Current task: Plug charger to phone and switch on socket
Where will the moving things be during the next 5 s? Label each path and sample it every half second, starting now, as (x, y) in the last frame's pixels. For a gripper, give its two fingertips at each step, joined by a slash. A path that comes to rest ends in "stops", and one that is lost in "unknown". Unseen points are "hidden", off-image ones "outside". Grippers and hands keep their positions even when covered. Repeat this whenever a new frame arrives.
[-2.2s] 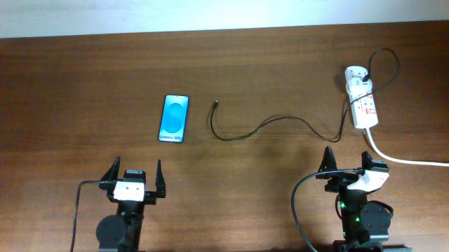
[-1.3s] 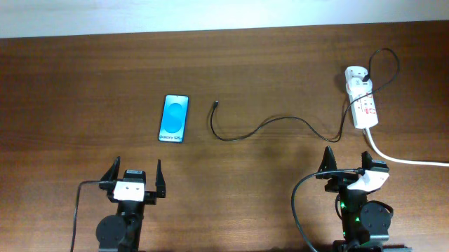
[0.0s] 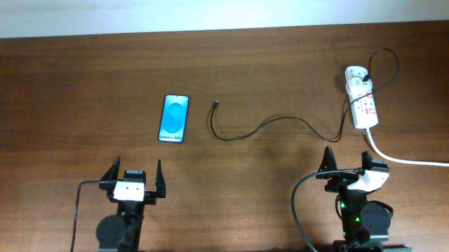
robot's left gripper: (120, 159)/(158, 161) (120, 159)/(158, 161) (120, 159)/(158, 161) (120, 159)/(158, 161) (120, 159)/(158, 161) (120, 159)/(158, 161) (120, 159)/(158, 161) (119, 157)/(157, 159) (126, 124)/(167, 135) (155, 76)/(184, 88) (155, 105)/(185, 106)

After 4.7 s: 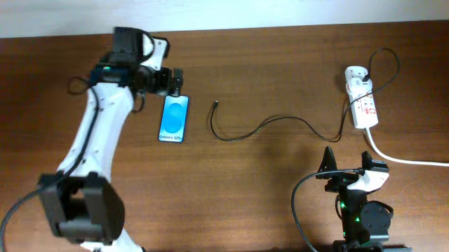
blue-screen Galaxy smartphone: (173, 118) (173, 118) (173, 117) (181, 105) (202, 105) (217, 94) (217, 99) (215, 102) (213, 105) (214, 106) (196, 111)
robot's left gripper: (149, 75)/(180, 81) (163, 117)/(191, 118) (164, 120)/(186, 120) (163, 96)/(187, 96) (195, 110)/(214, 95) (213, 103)/(221, 77) (212, 110)/(220, 84) (210, 112)/(218, 87) (207, 117)/(216, 92) (209, 118)/(218, 93) (192, 122)/(204, 99)

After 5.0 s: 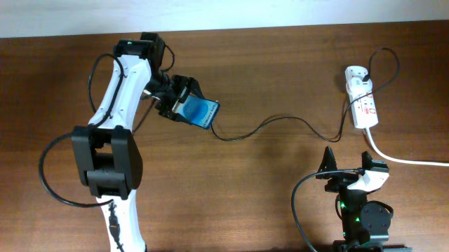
blue-screen Galaxy smartphone: (196, 111) (187, 101) (184, 96) (193, 99) (202, 103) (219, 103) (251, 97) (272, 89) (256, 74) (241, 61) (241, 58)
robot's left gripper: (192, 122)/(204, 99) (171, 104)/(186, 84) (173, 104)/(188, 83) (194, 109)/(207, 87) (201, 115)/(215, 93) (204, 111)/(214, 95) (192, 90)/(198, 82) (196, 78)/(220, 64) (215, 63)/(232, 49) (228, 54)/(235, 37) (233, 50)/(238, 39)
robot's right gripper: (329, 147)/(363, 152) (314, 141)/(346, 137) (271, 100)/(283, 107) (211, 91)/(227, 100) (209, 99)/(217, 104) (210, 106)/(210, 106) (243, 85)/(243, 85) (277, 84)/(277, 84) (272, 56)/(272, 57) (246, 63)/(245, 63) (245, 61)/(245, 61)

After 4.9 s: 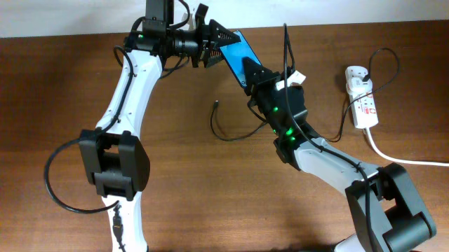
blue-screen Galaxy smartphone: (241, 59) (240, 54) (226, 51) (191, 53) (162, 55) (154, 57) (151, 57) (164, 58) (177, 59) (199, 62) (208, 56)
black charger cable: (307, 123) (307, 123) (307, 123) (307, 123) (307, 123) (307, 123) (307, 123) (312, 124) (316, 126) (315, 126) (311, 125)
robot's left gripper: (233, 51)/(239, 38) (238, 46)/(238, 45) (235, 46)/(236, 45) (179, 46)/(179, 45) (167, 48)/(167, 48) (146, 49)/(146, 49) (145, 50)/(145, 50) (145, 51)/(146, 50) (171, 50)/(172, 50) (192, 49)/(192, 48) (205, 46)/(205, 46)
robot's right gripper: (245, 61)/(245, 61) (245, 57)/(245, 58) (241, 53)/(237, 68) (234, 80)/(250, 97) (230, 83)/(260, 92) (212, 94)/(228, 102) (207, 106)/(214, 110) (224, 98)/(224, 98) (245, 89)/(245, 89) (249, 114)/(249, 114) (239, 109)/(240, 109)

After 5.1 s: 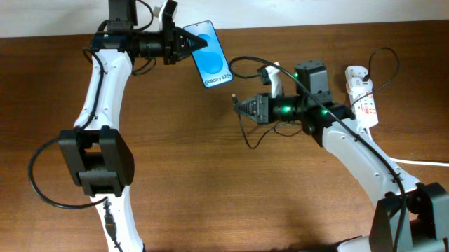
blue-screen Galaxy smartphone: (208, 54) (210, 55) (210, 54) (212, 54) (212, 54) (211, 53) (210, 67) (209, 86) (209, 103) (210, 114) (211, 117)
black charger cable: (310, 125) (307, 122) (307, 122) (307, 122) (307, 122) (307, 121) (305, 123) (303, 126) stops
robot's left gripper: (205, 43)/(206, 43) (207, 43)/(207, 43) (207, 42)/(207, 42) (208, 42)/(208, 42) (210, 43)/(210, 42) (209, 42)/(209, 41) (209, 42)/(209, 41) (218, 47)/(218, 46) (208, 97)/(208, 97) (213, 106)/(214, 106) (205, 111)/(216, 106)
robot's right gripper: (235, 107)/(235, 107) (223, 103)/(224, 103) (224, 101)/(224, 101) (223, 99)/(224, 99) (224, 99)/(224, 98) (224, 96)/(224, 96) (224, 94)/(224, 94) (246, 89)/(254, 93) (253, 103)/(266, 109) (254, 107)/(267, 113) (253, 107)/(267, 113)

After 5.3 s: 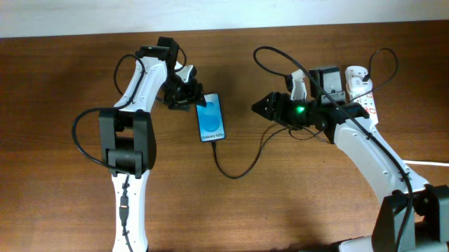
robot's left gripper: (190, 109)/(206, 106) (187, 73)/(202, 72) (206, 71)/(225, 67) (207, 71)/(226, 68) (207, 72)/(226, 67) (207, 72)/(226, 66) (207, 71)/(227, 65) stops
robot's right gripper: (254, 107)/(269, 115) (286, 99)/(309, 103) (387, 100)/(409, 119) (388, 95)/(409, 112) (376, 96)/(388, 113) (371, 91)/(388, 103) (369, 94)/(385, 106) (366, 95)/(386, 110) (385, 103)/(413, 123) (327, 106)/(360, 110) (331, 119)/(375, 110)

